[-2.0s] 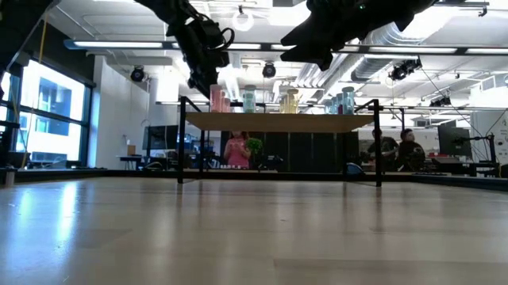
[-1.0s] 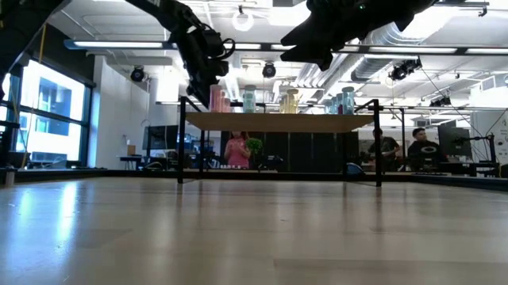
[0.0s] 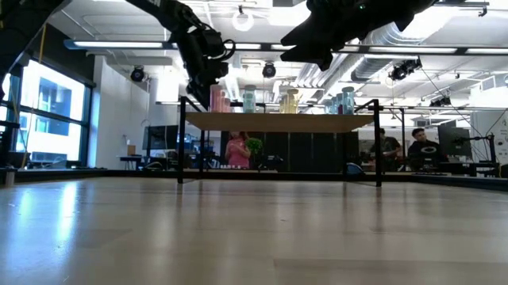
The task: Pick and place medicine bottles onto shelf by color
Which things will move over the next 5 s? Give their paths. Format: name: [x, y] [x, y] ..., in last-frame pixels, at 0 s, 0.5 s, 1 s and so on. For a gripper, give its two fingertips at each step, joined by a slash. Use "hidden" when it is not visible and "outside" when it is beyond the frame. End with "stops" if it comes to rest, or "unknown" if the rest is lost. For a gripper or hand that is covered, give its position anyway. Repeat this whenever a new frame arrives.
robot's left gripper: [211, 111]/[214, 110] [213, 103]/[217, 102] [208, 91]/[211, 90] [199, 93]/[205, 94] [199, 95]/[207, 95] [197, 100]/[204, 102] [197, 111]/[205, 113] stops

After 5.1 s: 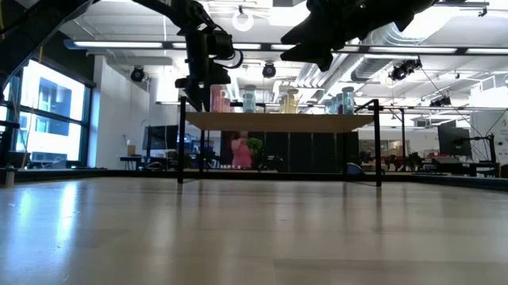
robot's left gripper: [200, 112]/[207, 112] [199, 111]/[206, 112] [197, 111]/[202, 112] [201, 111]/[204, 112] [201, 111]/[205, 112] [198, 111]/[202, 111] [195, 103]/[202, 104] [198, 87]/[204, 88] [222, 59]/[226, 55] [227, 66]/[232, 62] [217, 69]/[225, 66]
robot's right gripper: [283, 44]/[282, 59] [283, 44]/[282, 59] [283, 44]/[282, 59] [283, 44]/[282, 59] [283, 44]/[282, 59] [283, 44]/[282, 59] [283, 44]/[282, 59] [274, 21]/[274, 36] [278, 31]/[280, 42] [280, 37]/[283, 47] [280, 37]/[283, 47]

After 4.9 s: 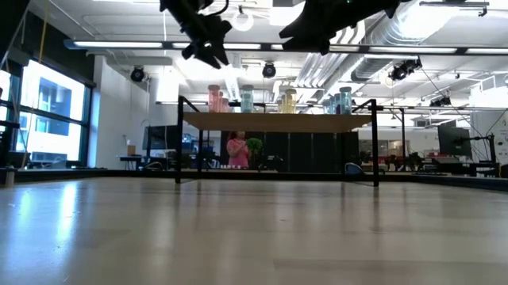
robot's left gripper: [221, 67]/[227, 64] [212, 77]/[222, 75] [212, 93]/[223, 91] [210, 99]/[221, 98] [210, 104]/[221, 103] [208, 108]/[219, 107] [211, 108]/[217, 107] [219, 106]/[224, 105] [227, 104]/[231, 103] [227, 104]/[231, 103] [227, 108]/[231, 107]

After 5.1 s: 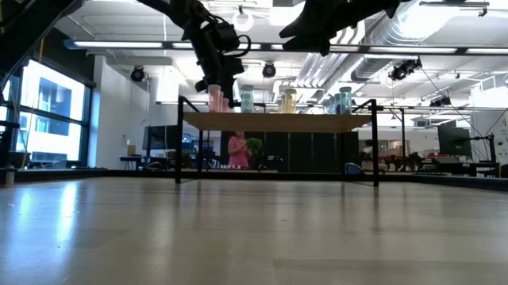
robot's left gripper: [227, 108]/[231, 107] [226, 110]/[231, 108] [227, 108]/[233, 106] [227, 99]/[234, 97] [229, 79]/[234, 76] [241, 65]/[246, 58] [246, 61]/[249, 51] [247, 62]/[246, 48] [249, 60]/[245, 44] [246, 60]/[242, 42] [241, 44]/[234, 20]
robot's right gripper: [281, 37]/[283, 48] [281, 37]/[283, 48] [281, 37]/[283, 48] [281, 37]/[283, 48] [283, 30]/[285, 42] [305, 21]/[306, 34] [316, 38]/[316, 51] [338, 76]/[340, 90] [377, 80]/[384, 100] [424, 39]/[426, 73] outside

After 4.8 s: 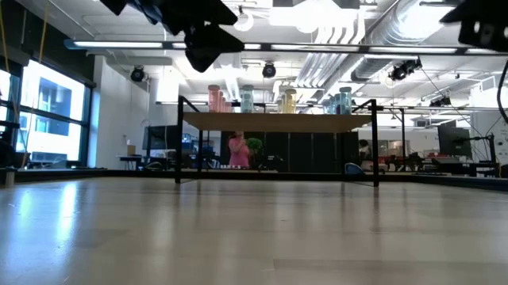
green medicine bottle: hidden hidden hidden hidden hidden hidden hidden hidden hidden [460, 95] [404, 40]
robot's right gripper: outside/[443, 28] outside/[471, 40] outside outside outside outside outside outside outside outside [420, 60]/[415, 77]

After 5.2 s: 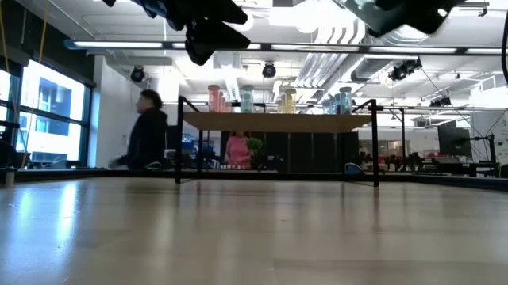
green medicine bottle: [367, 4] [346, 1] [346, 1] [324, 1] [302, 2] [290, 1] [279, 1] [275, 1] stops
robot's left gripper: [247, 43]/[244, 22] [249, 40]/[246, 18] [256, 30]/[252, 9] [256, 31]/[252, 10] [264, 20]/outside [268, 10]/outside [268, 10]/outside [271, 0]/outside [274, 6]/outside [278, 6]/outside [278, 5]/outside
robot's right gripper: [382, 23]/[378, 38] [354, 14]/[354, 19] [346, 21]/[347, 25] [319, 14]/[316, 21] [292, 22]/[291, 29] [277, 5]/[276, 13] outside/[265, 5] [265, 5]/[264, 13] outside/[264, 8] [266, 4]/[264, 12] [266, 6]/[264, 14]

